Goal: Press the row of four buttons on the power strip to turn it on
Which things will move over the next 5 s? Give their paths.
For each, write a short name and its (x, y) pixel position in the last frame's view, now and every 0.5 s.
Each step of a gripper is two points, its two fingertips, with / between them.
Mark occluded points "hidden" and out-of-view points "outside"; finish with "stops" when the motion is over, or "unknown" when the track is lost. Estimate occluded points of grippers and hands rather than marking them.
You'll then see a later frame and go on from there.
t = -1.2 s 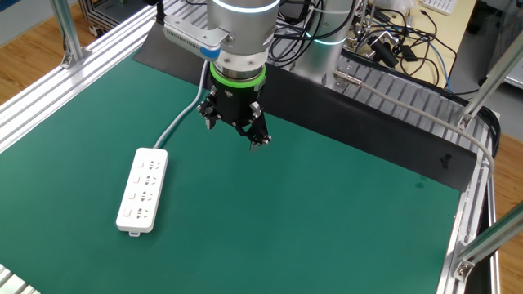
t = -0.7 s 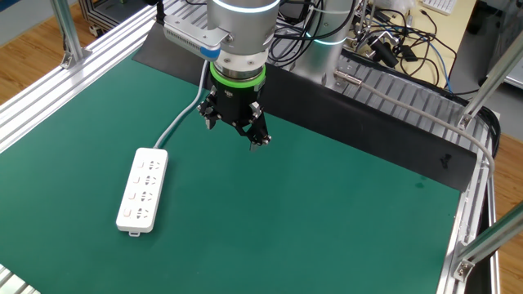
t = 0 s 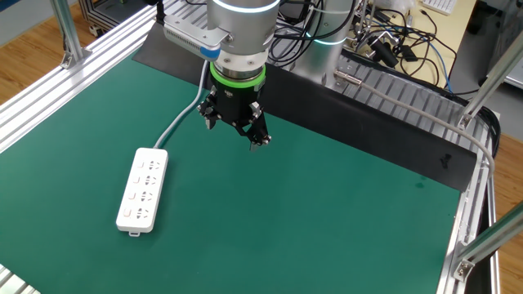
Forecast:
gripper: (253, 147)/(213, 126) (256, 146)/(229, 129) (249, 140)/(242, 134) (244, 134)/(243, 133) (244, 132)/(243, 131) (244, 134)/(243, 133) (244, 133)/(243, 132) (227, 129)/(227, 129) (210, 127)/(210, 127) stops

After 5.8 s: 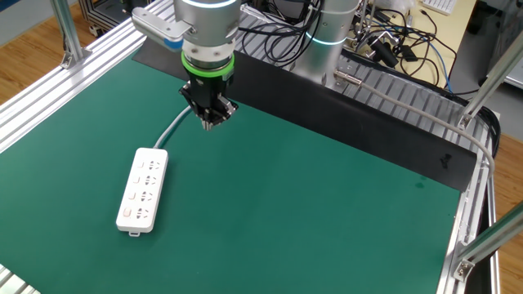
gripper: (209, 127)/(209, 127) (209, 127)/(209, 127) (205, 127)/(205, 127) (188, 135)/(188, 135) (168, 138)/(168, 138) (157, 137)/(157, 137) (148, 146)/(148, 146) stops

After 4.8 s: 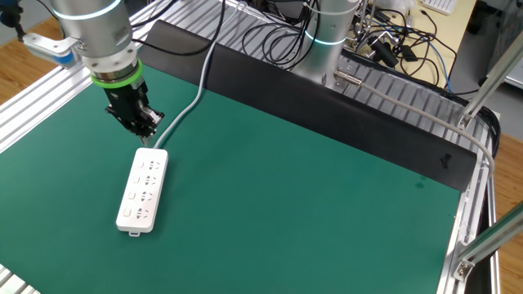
gripper: (147, 142)/(147, 142) (147, 142)/(147, 142) (147, 142)/(147, 142) (147, 142)/(147, 142) (141, 146)/(141, 146) (138, 150)/(138, 150) (138, 153)/(138, 153) (138, 155)/(138, 155) (139, 161)/(139, 161) (136, 164)/(136, 164) (136, 165)/(136, 165)

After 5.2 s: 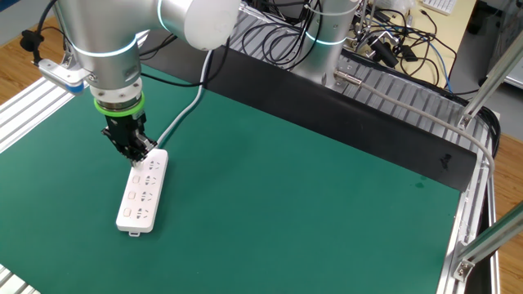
gripper: (136, 164)/(136, 164) (138, 164)/(138, 164) (140, 163)/(140, 163) (138, 165)/(138, 165) (137, 164)/(137, 164) (136, 160)/(136, 160) (129, 160)/(128, 160) (132, 161)/(125, 157) (137, 164)/(115, 152) (136, 163)/(109, 149) (137, 162)/(110, 149)

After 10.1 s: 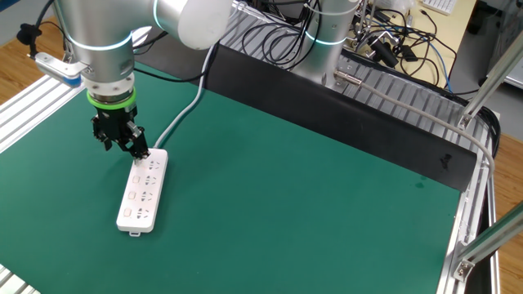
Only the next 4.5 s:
gripper: (137, 162)/(110, 149) (139, 165)/(112, 152) (138, 170)/(111, 156) (138, 172)/(111, 158) (134, 175)/(107, 161) (134, 177)/(106, 163) stops

